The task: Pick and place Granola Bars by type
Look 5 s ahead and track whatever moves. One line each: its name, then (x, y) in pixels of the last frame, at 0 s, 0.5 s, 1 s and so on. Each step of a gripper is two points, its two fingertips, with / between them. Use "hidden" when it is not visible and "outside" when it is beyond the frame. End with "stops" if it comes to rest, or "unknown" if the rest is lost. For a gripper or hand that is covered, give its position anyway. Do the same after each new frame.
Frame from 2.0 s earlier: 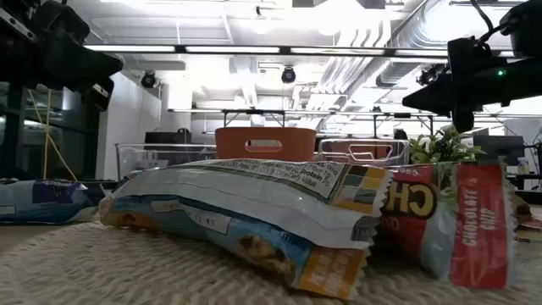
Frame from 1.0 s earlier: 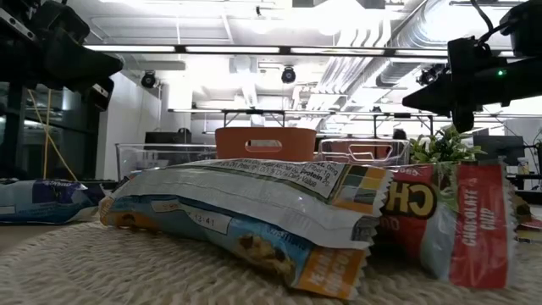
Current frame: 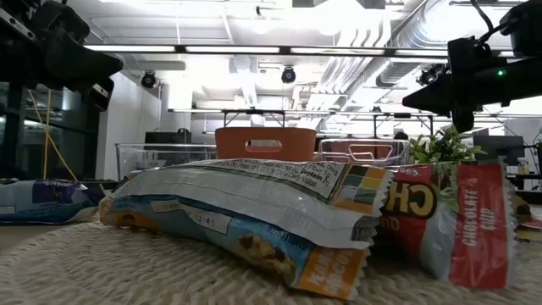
robot's left gripper: (119, 66)/(119, 66) (120, 61)/(120, 61) (127, 23)/(127, 23) outside outside (78, 9)/(78, 9) (84, 32)/(84, 32) (56, 79)/(56, 79) (50, 115)/(30, 103) (41, 160)/outside (2, 214)/outside

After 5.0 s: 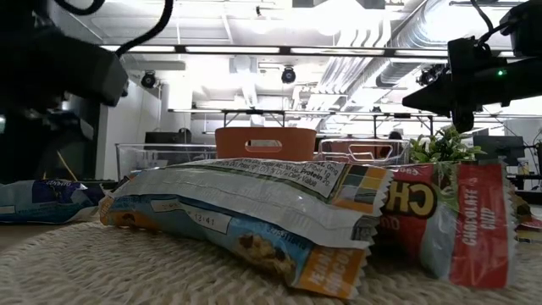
blue granola bar with purple label: (41, 202) (41, 202) (44, 202) (91, 156) (129, 119) hidden hidden (196, 46) (190, 81) (179, 117) (175, 154)
robot's left gripper: (2, 214)/outside (10, 221)/outside (12, 221)/outside (17, 211)/(3, 210) (170, 97)/(166, 91) outside (201, 7)/(205, 3) (196, 52)/(199, 49) (188, 93)/(190, 91) (175, 124)/(174, 125) (168, 149)/(166, 150)

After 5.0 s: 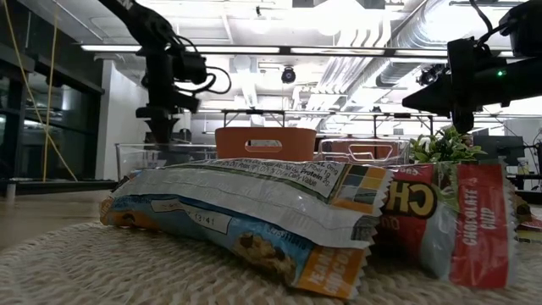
robot's left gripper: (168, 149)/(166, 150) (174, 152)/(174, 153) (173, 152)/(171, 154) (188, 138)/(187, 139) (210, 106)/(220, 97) (202, 82)/(217, 69) (176, 50)/(198, 33) (193, 93)/(222, 69) (201, 141)/(232, 117) (187, 166)/(219, 148) (194, 198)/(227, 187)

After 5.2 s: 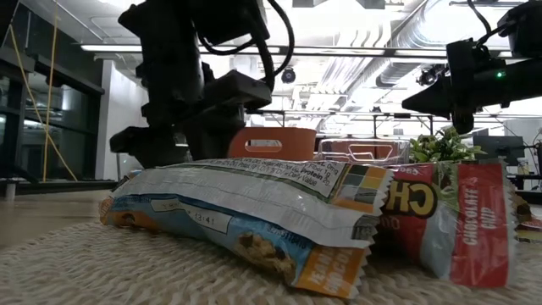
light blue granola bar: hidden hidden hidden hidden hidden hidden hidden (244, 27) (212, 68) (181, 109) (175, 129)
robot's left gripper: (178, 212)/(210, 205) (176, 213)/(201, 209) (175, 206)/(183, 205) (234, 44)/(236, 32) outside outside outside (224, 22)/(228, 20) (196, 71)/(200, 70) (185, 109)/(188, 109) (172, 140)/(175, 140)

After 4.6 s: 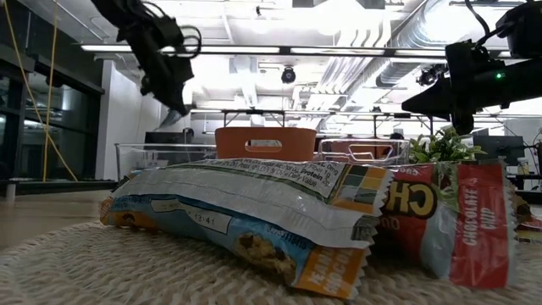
light blue granola bar: (174, 117) (176, 132) (181, 140) (185, 139) (182, 139) hidden hidden hidden hidden hidden hidden
robot's left gripper: (183, 117)/(185, 117) (170, 143)/(174, 143) (178, 144)/(183, 143) (170, 146)/(174, 145) (175, 147)/(182, 145) (192, 148)/(201, 144) (223, 112)/(230, 107) (244, 69)/(245, 57) (253, 37)/(247, 23) (212, 89)/(211, 76) (205, 95)/(217, 84)

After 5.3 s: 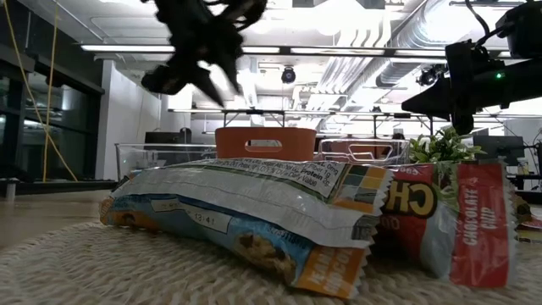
robot's left gripper: (228, 106)/(243, 93) (245, 149)/(261, 137) (248, 157)/(263, 146) (257, 171)/(280, 155) (248, 144)/(278, 130) (244, 175)/(276, 170) (242, 203)/(272, 204) (250, 205)/(278, 206) (257, 205)/(270, 205) (256, 204)/(268, 204) (290, 139)/(301, 134)

